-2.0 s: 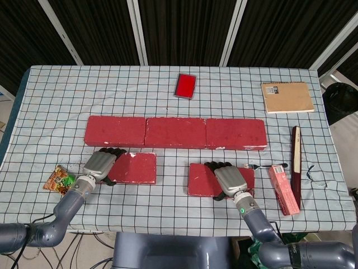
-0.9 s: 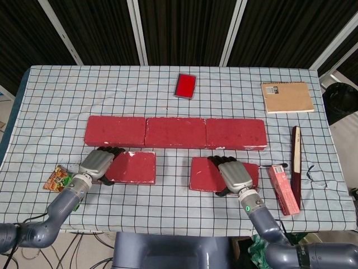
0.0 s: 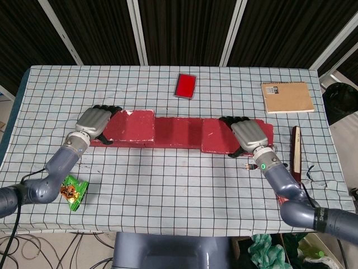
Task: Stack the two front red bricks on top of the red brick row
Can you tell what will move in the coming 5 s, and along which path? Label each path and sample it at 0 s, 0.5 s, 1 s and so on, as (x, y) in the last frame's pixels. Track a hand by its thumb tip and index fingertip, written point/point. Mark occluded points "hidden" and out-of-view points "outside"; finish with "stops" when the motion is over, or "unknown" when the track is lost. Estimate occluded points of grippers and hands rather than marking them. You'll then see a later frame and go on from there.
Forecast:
red brick with chipped paint: (121, 126) (128, 119) (135, 123) (140, 124) (141, 125) stops
red brick with chipped paint: (238, 137) (230, 124) (219, 123) (216, 124) (212, 128) (210, 128) (209, 127) stops
left robot hand: (112, 142)/(122, 109) (119, 134)/(129, 103) (128, 137)/(138, 107) (132, 138)/(142, 109) (133, 139)/(143, 109) stops
right robot hand: (228, 155)/(219, 119) (221, 140)/(211, 107) (210, 139)/(201, 106) (208, 140)/(199, 107) (205, 143)/(195, 111) (202, 143)/(193, 111) stops

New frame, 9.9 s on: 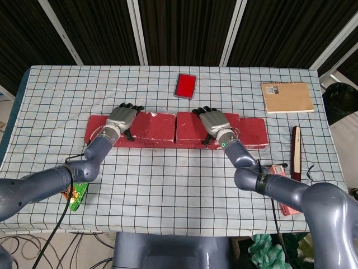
left robot hand: (134, 140)/(144, 109) (134, 141)/(144, 109) (132, 141)/(142, 109) (131, 141)/(140, 108) (129, 139)/(139, 105) (115, 146)/(126, 110) (93, 160)/(104, 125) (92, 159)/(101, 129) (98, 163)/(107, 132) (102, 164)/(111, 132) (102, 163)/(112, 131)
right robot hand: (202, 143)/(192, 111) (201, 143)/(191, 110) (201, 143)/(191, 109) (201, 142)/(191, 108) (200, 142)/(190, 107) (203, 143)/(192, 106) (211, 143)/(203, 104) (215, 142)/(209, 101) (219, 141)/(213, 101) stops

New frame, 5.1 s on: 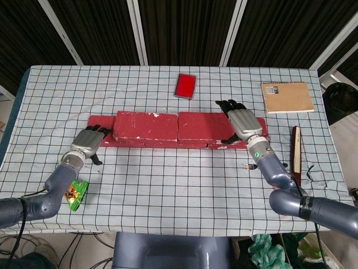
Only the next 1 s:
left robot hand: (102, 163)/(112, 131) (96, 156)/(106, 119) (78, 168)/(84, 124)
right robot hand: (221, 141)/(215, 101) (222, 142)/(217, 101) (246, 149)/(243, 105)

